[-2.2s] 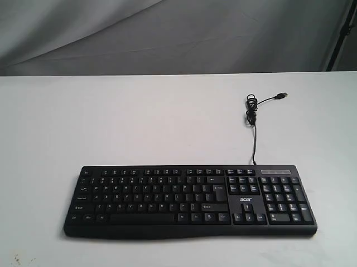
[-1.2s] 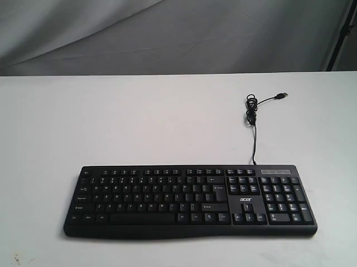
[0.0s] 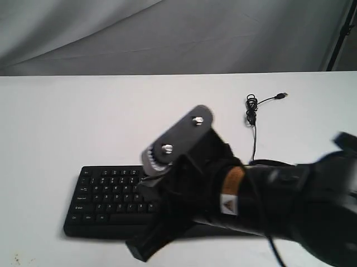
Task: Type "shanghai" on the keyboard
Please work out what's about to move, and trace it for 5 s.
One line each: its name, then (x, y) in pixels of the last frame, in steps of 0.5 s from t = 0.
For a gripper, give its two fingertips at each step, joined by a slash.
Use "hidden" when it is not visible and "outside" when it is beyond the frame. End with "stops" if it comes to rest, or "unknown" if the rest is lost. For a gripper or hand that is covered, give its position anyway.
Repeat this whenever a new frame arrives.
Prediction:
robot's right gripper: (142, 187)/(142, 187) (83, 176)/(83, 176) (94, 186)/(94, 186) (102, 190)/(102, 190) (103, 190)/(103, 190) (104, 193)/(104, 193) (115, 189)/(115, 189) (145, 186)/(145, 186) (146, 191)/(146, 191) (146, 192)/(146, 192) (142, 191)/(142, 191)

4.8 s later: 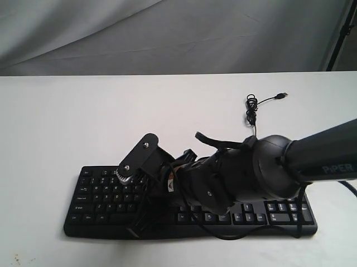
robot's right gripper: (146, 192)/(146, 192) (103, 184)/(103, 184) (92, 193)/(92, 193) (92, 194)/(92, 194) (93, 196)/(93, 196) (133, 190)/(133, 190) (145, 199)/(145, 199) (150, 198)/(150, 198) (149, 201)/(149, 201) (146, 202)/(146, 202) (132, 184)/(132, 184)

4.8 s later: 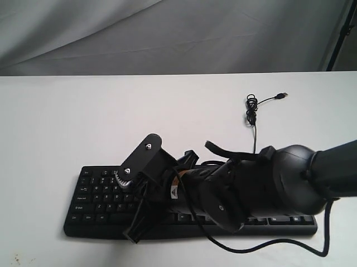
robot's right gripper: (141, 191)/(141, 191) (134, 191)/(134, 191) (135, 195)/(135, 195) (141, 190)/(141, 190) (145, 190)/(145, 190) (147, 193)/(147, 193) (147, 194)/(147, 194) (146, 192)/(146, 192) (95, 181)/(95, 181) (93, 193)/(93, 193) (93, 198)/(93, 198)

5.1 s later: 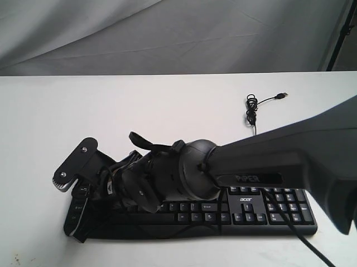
robot's right gripper: (93, 198)/(93, 198) (159, 181)/(159, 181) (163, 179)/(163, 179) (167, 182)/(167, 182) (166, 183)/(166, 183) (164, 178)/(164, 178) (177, 180)/(177, 180) (205, 190)/(205, 190) (224, 191)/(224, 191) (269, 174)/(269, 174) outside

